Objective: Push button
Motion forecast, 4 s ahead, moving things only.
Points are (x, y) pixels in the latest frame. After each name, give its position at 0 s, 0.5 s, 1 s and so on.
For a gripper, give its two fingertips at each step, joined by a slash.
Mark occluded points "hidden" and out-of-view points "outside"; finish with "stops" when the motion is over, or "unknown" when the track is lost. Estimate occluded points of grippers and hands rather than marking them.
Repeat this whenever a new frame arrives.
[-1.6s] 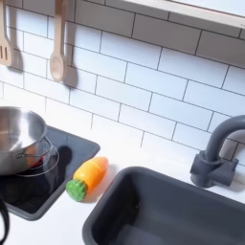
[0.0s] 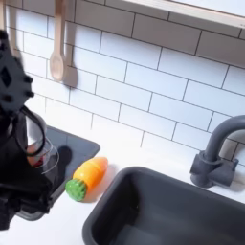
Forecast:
black robot gripper: (5, 227)/(1, 227) (5, 175)/(1, 175) (5, 122)/(0, 122) (10, 76)/(4, 76) (18, 31)/(11, 29) (15, 7)/(8, 6) outside outside outside

